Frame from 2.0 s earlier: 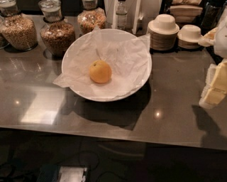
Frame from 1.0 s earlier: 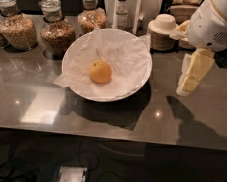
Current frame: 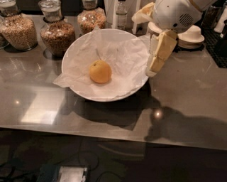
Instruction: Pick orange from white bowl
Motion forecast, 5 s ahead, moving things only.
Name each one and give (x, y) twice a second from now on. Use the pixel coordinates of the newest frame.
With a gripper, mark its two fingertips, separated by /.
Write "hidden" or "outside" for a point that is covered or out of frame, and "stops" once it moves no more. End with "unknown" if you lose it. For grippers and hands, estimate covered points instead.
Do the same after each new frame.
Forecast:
robot gripper: (150, 74)/(133, 19) (145, 75)/(131, 25) (140, 76)/(129, 31) (136, 77)/(127, 36) (134, 78)/(126, 39) (126, 77)/(121, 45) (122, 76)/(118, 48) (120, 75)/(116, 53) (118, 78)/(114, 55) (117, 77)/(114, 56) (117, 75)/(114, 58)

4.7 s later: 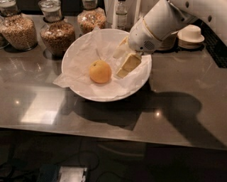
robot gripper: (117, 77)/(114, 57) (117, 74)/(114, 59) (113, 76)/(111, 62) (107, 81)/(107, 62) (100, 83)/(102, 59) (97, 83)/(100, 59) (100, 84)/(103, 62) (101, 84)/(105, 65) (100, 82)/(103, 66) (98, 80)/(101, 68) (97, 81)/(100, 67)

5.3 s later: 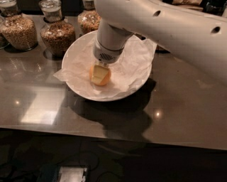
orange: (100, 74) (99, 74) (99, 74) (99, 74) (98, 75) (99, 74) (104, 70) (117, 63) (129, 58) (129, 57) (127, 56)
robot gripper: (96, 83)/(100, 65) (97, 90)/(102, 64) (97, 92)/(103, 64) (99, 89)/(103, 66) (99, 87)/(102, 66) (100, 86)/(103, 65) (105, 83)/(108, 62) (117, 77)/(121, 53) (128, 73)/(132, 47) (129, 73)/(133, 45) (127, 73)/(131, 44)

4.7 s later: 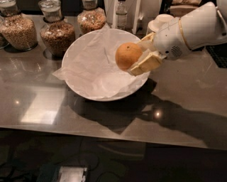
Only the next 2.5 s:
orange: (129, 57) (126, 56) (123, 55) (122, 53) (119, 55) (116, 57)
robot gripper: (129, 73)/(133, 45) (126, 73)/(131, 43) (124, 73)/(128, 39) (123, 74)/(127, 36) (120, 78)/(124, 35) (117, 82)/(121, 35)

